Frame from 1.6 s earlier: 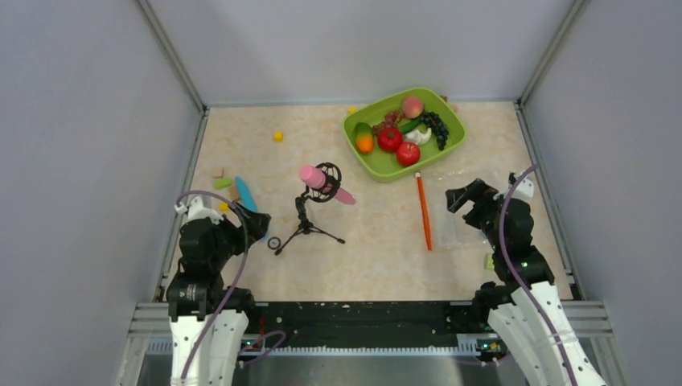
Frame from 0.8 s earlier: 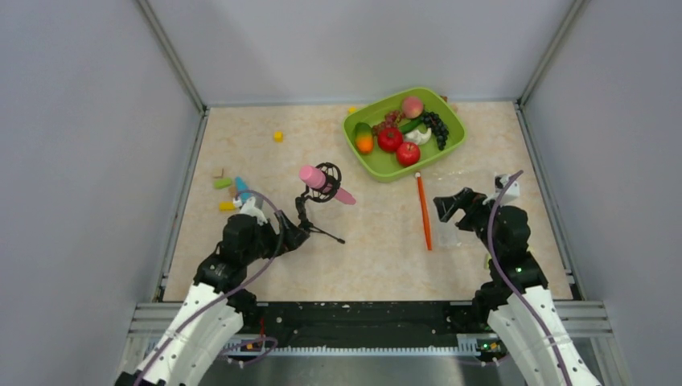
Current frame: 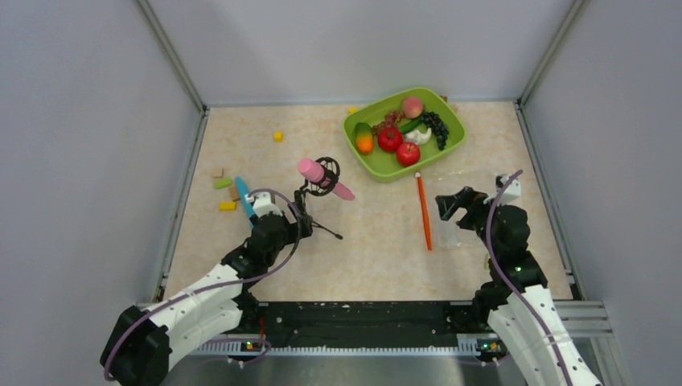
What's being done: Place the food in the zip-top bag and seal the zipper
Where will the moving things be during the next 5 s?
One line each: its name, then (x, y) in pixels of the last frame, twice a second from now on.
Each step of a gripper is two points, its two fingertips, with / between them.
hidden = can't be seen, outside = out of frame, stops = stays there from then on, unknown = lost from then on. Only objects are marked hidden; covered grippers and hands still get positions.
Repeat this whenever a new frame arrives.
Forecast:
pink microphone on black tripod: (314, 194) (304, 164) (295, 143) (291, 139) stops
green plastic tray: (404, 134) (404, 134) (404, 134) (402, 135) (390, 143) (379, 183) (352, 223) (333, 238) stops
red apple: (408, 154) (408, 154) (408, 154) (408, 154) (403, 161) (401, 202) (379, 231) (360, 247) (355, 248) stops
red tomato: (390, 139) (390, 139) (390, 139) (389, 139) (380, 151) (373, 204) (350, 246) (328, 258) stops
bunch of red grapes: (387, 122) (387, 122) (387, 122) (385, 122) (370, 134) (353, 183) (323, 232) (303, 248) stops
white garlic bulb: (419, 135) (419, 135) (419, 135) (417, 136) (405, 141) (391, 181) (356, 217) (339, 230) stops
green chili pepper: (411, 125) (411, 125) (411, 125) (410, 125) (393, 131) (371, 173) (336, 213) (317, 226) stops
pink peach: (412, 107) (412, 107) (412, 107) (410, 107) (389, 113) (359, 154) (315, 200) (297, 212) stops
bunch of black grapes: (436, 128) (436, 128) (436, 128) (434, 127) (418, 127) (394, 156) (351, 189) (333, 200) stops
green and orange mango: (363, 138) (363, 138) (363, 138) (362, 139) (353, 156) (349, 216) (333, 269) (315, 285) stops
robot's left gripper: (284, 225)/(309, 217) (279, 210)/(304, 197) (270, 186)/(291, 169) (277, 196)/(299, 179) (272, 212)/(294, 195) (276, 218)/(297, 202) (282, 226)/(303, 212) (277, 234)/(299, 219) (272, 230)/(296, 215) (266, 226)/(290, 211) (265, 228)/(289, 213)
robot's right gripper: (438, 196)/(464, 202) (438, 196)/(465, 202) (431, 198)/(456, 207) (420, 155)/(440, 169) (420, 160)/(424, 163) (417, 196)/(421, 197) (393, 221)/(396, 221) (372, 233)/(376, 234) (381, 213)/(414, 213) (420, 216)/(449, 208) (433, 221)/(458, 211)

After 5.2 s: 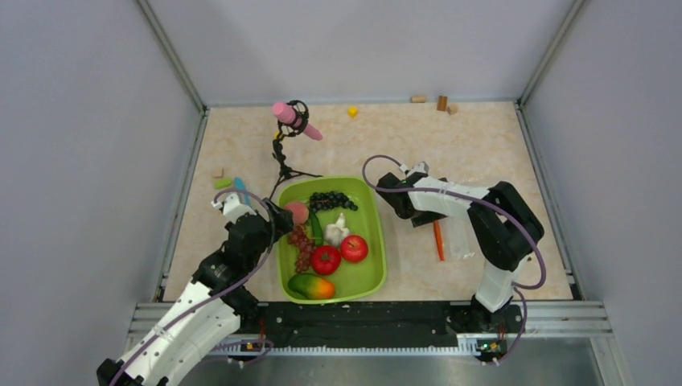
clear zip-top bag with orange zipper: (473, 218) (473, 218) (468, 213) (463, 208) (447, 201) (435, 190) (420, 179) (416, 184) (420, 195) (429, 207) (436, 217)
robot's left gripper: (266, 227)/(290, 212) (266, 226)/(290, 212) (265, 226)/(289, 211) (273, 214)/(296, 202) (355, 191)/(377, 191) (380, 180)/(405, 183) (387, 182)/(388, 182) (363, 189)/(367, 189) (375, 203)/(395, 211) (355, 213)/(377, 225) (343, 239)/(366, 249)
robot's right gripper: (434, 219)/(459, 210) (438, 221)/(461, 213) (448, 223)/(453, 222) (445, 208)/(446, 208) (416, 203)/(417, 202) (410, 193)/(411, 193) (431, 178)/(431, 177) (450, 177)/(450, 177) (434, 184)/(435, 184) (431, 189)/(431, 189) (431, 210)/(432, 210)

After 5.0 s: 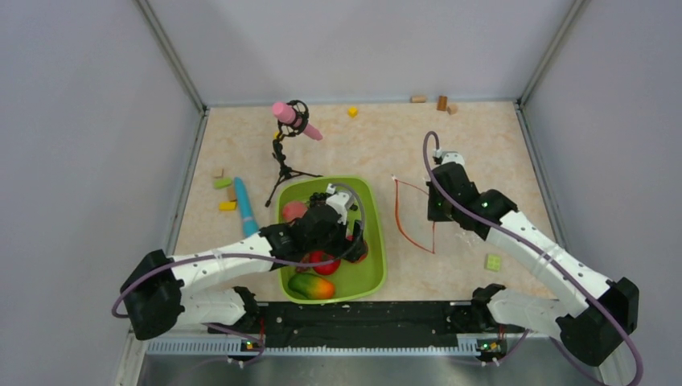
red apple: (355, 248) (361, 248) (364, 248) (365, 229) (400, 204) (417, 206) (434, 217) (445, 224) stops
robot's left gripper: (342, 241)/(366, 250) (346, 246)/(368, 254) (353, 244)/(376, 252) (346, 226)/(368, 233) (395, 198)/(415, 207) (402, 199)/(427, 210) (408, 201)/(431, 216) (336, 221)/(365, 228) (308, 251)/(339, 252) (308, 261)/(337, 263) (313, 259)/(339, 262)

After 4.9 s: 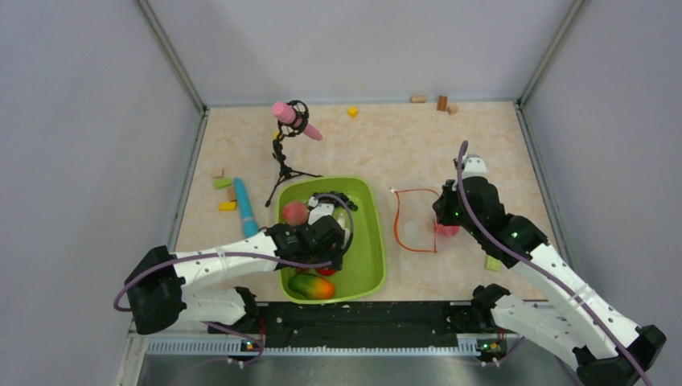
clear zip-top bag with orange zipper: (430, 221) (430, 221) (426, 224) (422, 223) (420, 225) stops
red tomato: (325, 261) (339, 239) (385, 230) (406, 220) (413, 228) (417, 235) stops
robot's left gripper: (313, 259)/(339, 263) (325, 239)/(348, 244) (386, 226)/(402, 241) (394, 214)/(413, 227) (393, 215)/(416, 231) (359, 212)/(384, 225) (292, 231)/(322, 228) (290, 243)/(310, 239) (293, 252)/(310, 250) (300, 248)/(310, 247) (306, 247)/(306, 247)
robot's right gripper: (435, 204)/(435, 204) (433, 205)/(434, 205) (427, 207)/(427, 207) (424, 207)/(424, 207) stops

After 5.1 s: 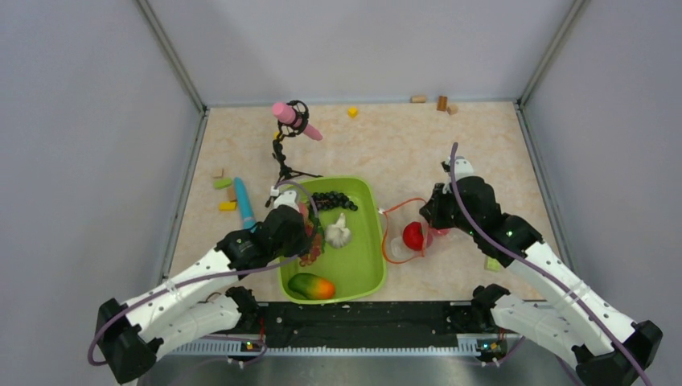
clear zip-top bag with orange zipper: (418, 228) (418, 228) (408, 228) (403, 229) (406, 228) (411, 228) (413, 228) stops
red apple: (436, 226) (436, 226) (427, 233) (419, 248) (427, 254) (436, 255) (439, 254) (443, 254) stops
red tomato: (417, 236) (417, 236) (401, 239) (392, 236) (403, 236) (412, 237) (415, 238) stops
bunch of red grapes: (309, 243) (347, 229) (398, 228) (394, 226) (397, 224) (400, 223) stops
white garlic bulb: (337, 231) hidden (337, 231) (337, 231) (337, 231) (338, 232) (341, 233) (344, 234) (347, 234) (351, 234) (355, 218)
robot's left gripper: (310, 243)/(310, 243) (346, 231)/(346, 231) (392, 229)/(392, 229) (390, 214)/(392, 216) (378, 215)/(394, 230) (332, 217)/(357, 225) (318, 221)/(345, 223) (332, 227)/(355, 230) (331, 232)/(351, 236) (343, 235)/(345, 236) (347, 225)/(347, 225)

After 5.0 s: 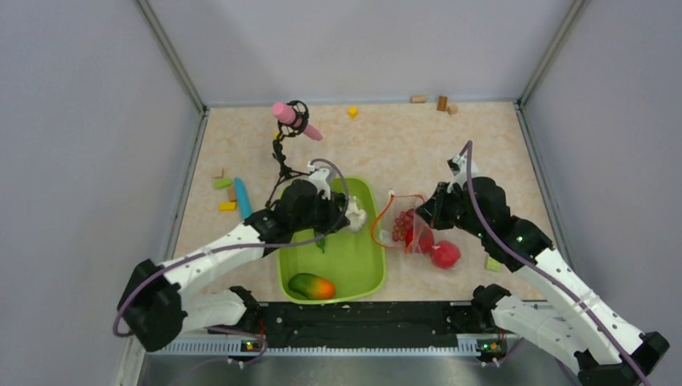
clear zip-top bag with orange zipper: (417, 230) (418, 231) (418, 232) (417, 232) (417, 232) (417, 232) (417, 232) (417, 232) (414, 237) (411, 243) (411, 245)
white garlic bulb: (355, 216) (395, 227) (404, 239) (404, 239) (404, 239) (404, 239) (404, 239) (404, 239) (400, 245) (396, 252) (395, 256)
green chili pepper: (317, 230) (317, 230) (317, 230) (317, 230) (317, 230) (317, 230) (321, 230) (324, 228) (357, 223) (389, 219) (400, 223)
robot's left gripper: (348, 222)/(348, 222) (385, 228)/(386, 228) (377, 227)/(394, 243) (329, 216)/(357, 221) (302, 218)/(328, 212) (304, 228)/(323, 223) (322, 225)/(323, 225) (324, 223)/(328, 222) (348, 210)/(352, 212) (384, 226)/(385, 232) (397, 230)/(399, 236)
robot's right gripper: (417, 209)/(417, 209) (417, 209)/(417, 209) (415, 210)/(415, 210) (416, 210)/(416, 210) (417, 209)/(417, 209) (418, 208)/(418, 208) (419, 208)/(420, 208) (419, 208)/(420, 208) (413, 214)/(414, 214) (402, 217)/(403, 217) (399, 218)/(400, 218)

